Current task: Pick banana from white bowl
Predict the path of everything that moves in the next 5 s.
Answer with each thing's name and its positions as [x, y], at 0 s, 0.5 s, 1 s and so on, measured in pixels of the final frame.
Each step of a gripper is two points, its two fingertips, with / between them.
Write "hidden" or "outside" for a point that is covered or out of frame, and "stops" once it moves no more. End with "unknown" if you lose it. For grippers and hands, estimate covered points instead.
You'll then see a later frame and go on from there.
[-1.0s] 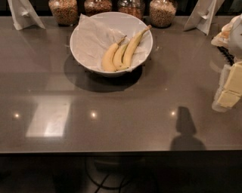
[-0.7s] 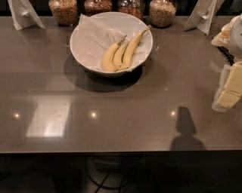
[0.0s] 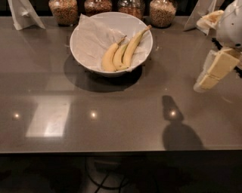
robot gripper: [198, 25]/[198, 89] [186, 16]/[185, 78] [174, 7]/[172, 68] [165, 0]/[161, 59] [160, 0]/[156, 55] [148, 8]/[147, 46] [135, 17]/[138, 37] [136, 25]/[138, 34] [136, 25]/[140, 43] [135, 24]/[139, 46] [135, 26]/[139, 48]

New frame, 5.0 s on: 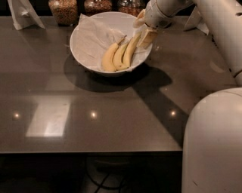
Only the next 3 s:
long yellow banana: [133, 45] [133, 45] [134, 45] [135, 44] [136, 43] [139, 38] [141, 32]
robot gripper: [135, 26]/[139, 48] [136, 30]/[139, 46] [138, 30]/[141, 43] [140, 29]/[143, 41] [143, 27]/[145, 38] [147, 20]/[149, 32] [153, 13]/[154, 26]

